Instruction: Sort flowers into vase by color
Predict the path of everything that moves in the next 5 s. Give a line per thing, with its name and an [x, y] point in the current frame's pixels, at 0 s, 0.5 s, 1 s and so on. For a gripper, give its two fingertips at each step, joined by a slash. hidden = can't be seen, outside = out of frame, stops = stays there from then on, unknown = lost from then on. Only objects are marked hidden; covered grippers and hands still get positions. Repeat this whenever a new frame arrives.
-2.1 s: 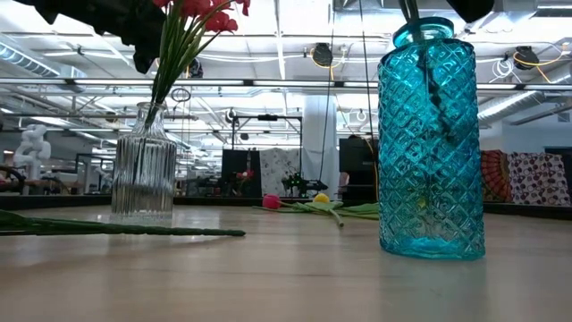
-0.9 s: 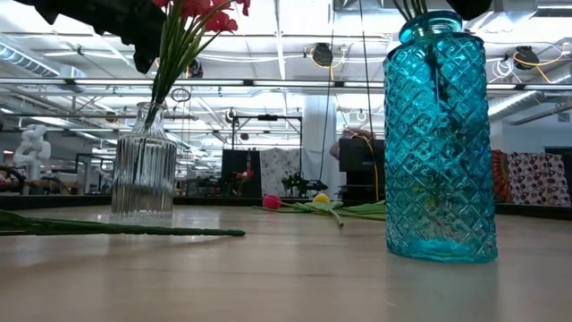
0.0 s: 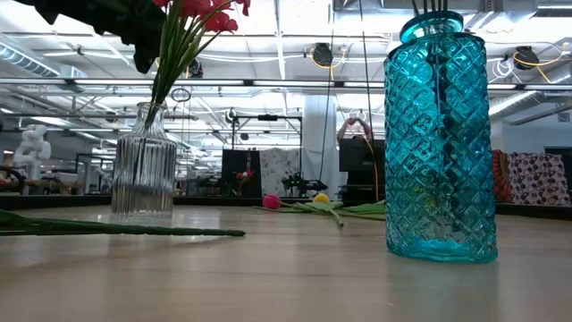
blue textured glass vase: [439, 142] [441, 142] [441, 142] [442, 142] [452, 140] stops
flower sprig with dark branching stem: [442, 80] [442, 91] [436, 98] [433, 104] [461, 104] stops
robot's left gripper: [191, 50]/[190, 40] [191, 50]/[190, 40] [191, 50]/[190, 40] [191, 50]/[190, 40] [191, 50]/[190, 40] [191, 50]/[190, 40] [191, 50]/[190, 40] [191, 50]/[190, 40] [191, 50]/[190, 40] [190, 56]/[192, 48] [182, 74]/[185, 67]
robot's right gripper: outside outside outside outside outside outside outside outside/[462, 29] [476, 87]/[485, 97] [425, 91]/[427, 92] [404, 118]/[404, 118]

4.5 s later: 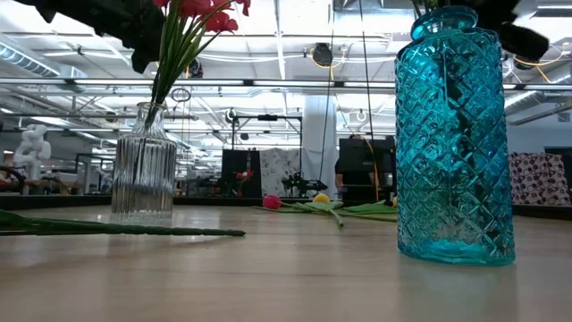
yellow tulip: [326, 207] [326, 207] [326, 207] [326, 207] [326, 207] [326, 207] [326, 207] [326, 207] [331, 177] [337, 140] [344, 102]
robot's left gripper: [190, 56]/[192, 48] [182, 74]/[185, 67] [161, 87]/[165, 83] [160, 87]/[163, 83] [161, 86]/[164, 83] [161, 86]/[164, 83] [161, 86]/[164, 83] [160, 88]/[163, 85] [160, 88]/[163, 85] [154, 93]/[157, 90] [154, 93]/[157, 90]
robot's right gripper: [425, 91]/[427, 92] [404, 118]/[404, 118] [418, 153]/[418, 153] [389, 162]/[389, 162] [404, 169]/[409, 170] [386, 179]/[397, 182] [336, 191]/[350, 194] [321, 198]/[336, 200] [313, 205]/[328, 208] [318, 218]/[321, 218] [327, 132]/[327, 132]

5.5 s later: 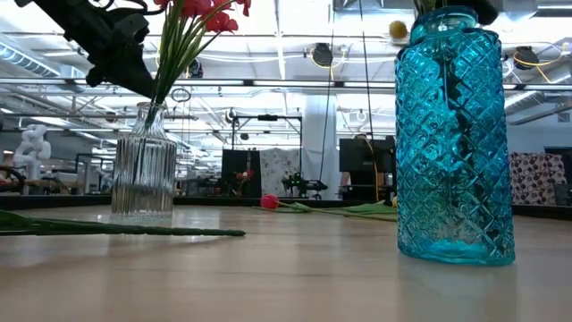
yellow tulip: [410, 30] hidden hidden hidden [444, 4] [446, 13] [449, 25] [451, 36] [454, 54] [455, 75] [454, 106]
robot's right gripper: [409, 52]/[409, 52] outside outside outside outside outside outside outside outside outside outside

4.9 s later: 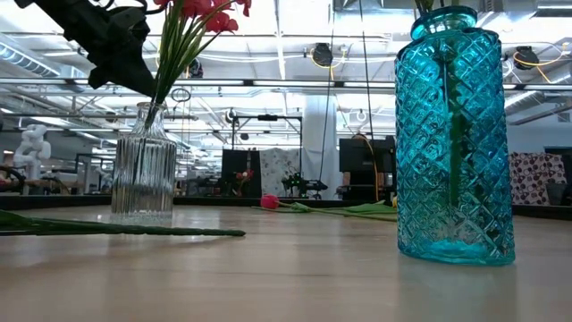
yellow tulip: [454, 101] [456, 125] [449, 127] stops
robot's left gripper: [153, 94]/[155, 90] [153, 94]/[155, 90] [153, 94]/[155, 90] [153, 94]/[155, 91] [151, 95]/[154, 93] [142, 102]/[146, 100] [115, 112]/[120, 108] [85, 123]/[94, 119] [34, 88]/[48, 82] [39, 87]/[46, 74] [51, 117]/[67, 87]
robot's right gripper: outside outside outside [473, 106]/[480, 111] [434, 119]/[434, 119] [395, 127]/[395, 127] [386, 146]/[386, 146] [386, 151]/[386, 151] stops

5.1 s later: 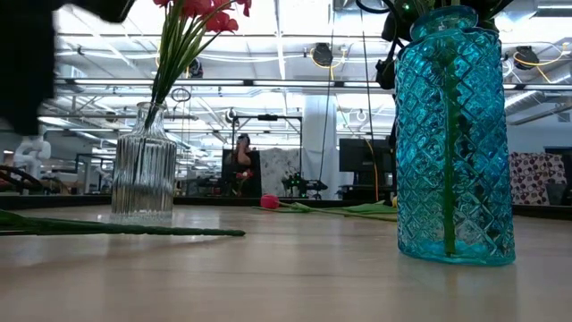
red flower sprig with dark green stem: [76, 227] [70, 225] [49, 135] hidden [165, 4] [147, 7] [145, 33] [185, 51] [241, 53] [268, 45] [287, 34]
robot's left gripper: [39, 133]/[52, 102] outside outside outside outside outside outside [208, 76]/[208, 76] [245, 64]/[244, 65] [288, 37]/[287, 38] [314, 37]/[313, 38]
robot's right gripper: [386, 152]/[386, 152] [385, 152]/[386, 152] [382, 150]/[382, 150] [384, 151]/[384, 151] [385, 152]/[385, 152] [380, 149]/[380, 149] [338, 111]/[338, 111] [331, 84]/[331, 84] [362, 68]/[362, 68] [396, 87]/[396, 87] [358, 43]/[358, 43]

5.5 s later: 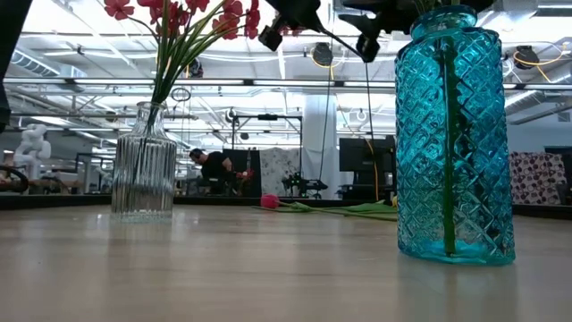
red flower sprig with dark green stem: [307, 23] [307, 22] [307, 20] [307, 20] [307, 19] [309, 18] [318, 19] [328, 14] [331, 8] stops
robot's left gripper: [318, 24]/[316, 26] [320, 21]/[319, 23] [320, 18]/[319, 20] [319, 18]/[318, 20] [319, 17]/[318, 19] [321, 9]/[316, 20] [306, 10]/[304, 24] [281, 32]/[289, 34] [320, 5]/outside outside outside
robot's right gripper: [340, 9]/[337, 19] [329, 17]/[326, 30] [327, 26]/[326, 38] [324, 25]/[322, 37] [322, 33]/[322, 33] [322, 34]/[322, 35] [331, 40]/[331, 41] [339, 33]/[339, 33] [331, 16]/[331, 16] [328, 14]/[328, 15] [330, 9]/[330, 10]

